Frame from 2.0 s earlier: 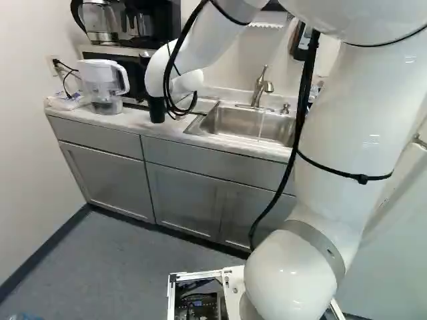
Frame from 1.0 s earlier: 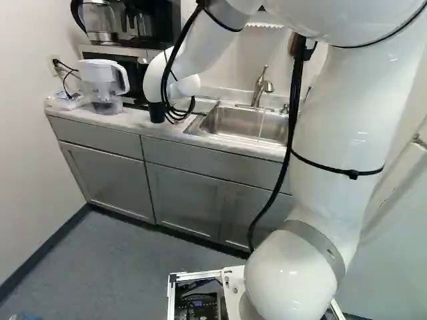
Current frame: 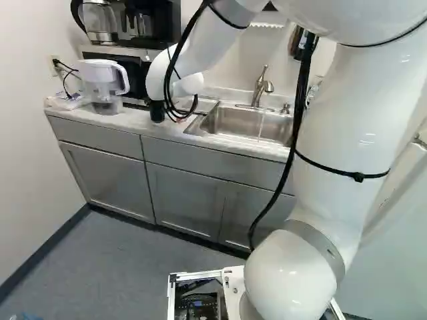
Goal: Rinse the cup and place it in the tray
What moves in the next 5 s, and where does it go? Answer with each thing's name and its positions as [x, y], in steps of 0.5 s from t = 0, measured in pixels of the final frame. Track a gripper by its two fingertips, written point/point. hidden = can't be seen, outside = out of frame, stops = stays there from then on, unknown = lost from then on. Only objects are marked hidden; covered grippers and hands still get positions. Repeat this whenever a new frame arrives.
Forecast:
dark cup: [157, 107] [165, 98] [175, 95] [186, 94] [196, 92] [206, 91] [215, 92] [224, 94] [232, 98] [240, 102] [245, 107]
black robot gripper: [147, 102]/[165, 103] [157, 93]/[175, 94] [167, 90]/[185, 91] [177, 89]/[195, 90] [187, 87]/[205, 89] [197, 87]/[215, 88] [207, 87]/[224, 88] [216, 89]/[233, 90] [224, 93]/[242, 94] [232, 96]/[250, 98] [236, 102]/[254, 104]

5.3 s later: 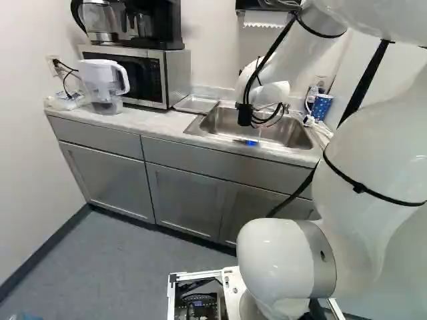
dark cup: [246, 111] [250, 112] [255, 113] [260, 114] [263, 115] stops
black robot gripper: [237, 105]/[255, 107] [242, 106]/[259, 108] [247, 107]/[264, 109] [252, 108]/[268, 110] [255, 108]/[271, 110] stops

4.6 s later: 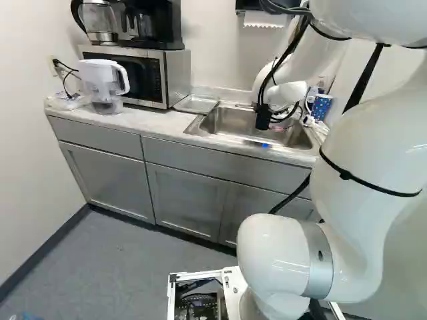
dark cup: [264, 115] [264, 115] [264, 115] [264, 115] [264, 115] [261, 115] [258, 115] [254, 115] [245, 114] [239, 108] [236, 99]
black robot gripper: [256, 109]/[272, 111] [256, 109]/[272, 111] [256, 109]/[272, 111] [256, 109]/[272, 111] [256, 109]/[272, 111] [253, 108]/[270, 110] [250, 108]/[267, 110] [246, 108]/[263, 110] [236, 107]/[254, 109] [230, 102]/[248, 104] [227, 93]/[245, 95]

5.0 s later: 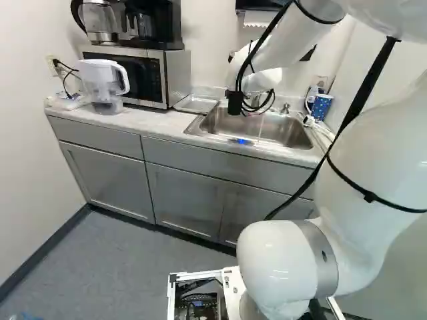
dark cup: [236, 99] [234, 94] [232, 88] [232, 83] [232, 81] [232, 81] [231, 81] stops
black robot gripper: [227, 93]/[245, 95] [225, 88]/[243, 90] [224, 82]/[242, 84] [223, 76]/[242, 78] [223, 73]/[243, 75] [224, 71]/[242, 77] [226, 70]/[242, 80] [228, 68]/[241, 82] [230, 68]/[239, 84] [232, 67]/[238, 85] [235, 68]/[236, 86]

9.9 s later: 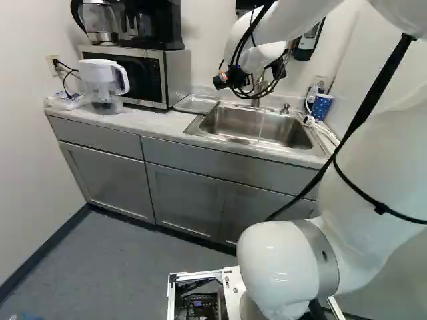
dark cup: [230, 79] [230, 79] [230, 80] [231, 81] [232, 81] [231, 80] [225, 79] [217, 77] [209, 76] [204, 77] [203, 81]
black robot gripper: [232, 67]/[238, 85] [229, 68]/[240, 84] [227, 69]/[241, 81] [225, 70]/[242, 79] [224, 72]/[243, 76] [222, 72]/[242, 74] [217, 71]/[235, 73] [209, 70]/[227, 72] [200, 69]/[218, 71] [195, 71]/[213, 73] [195, 76]/[213, 78]

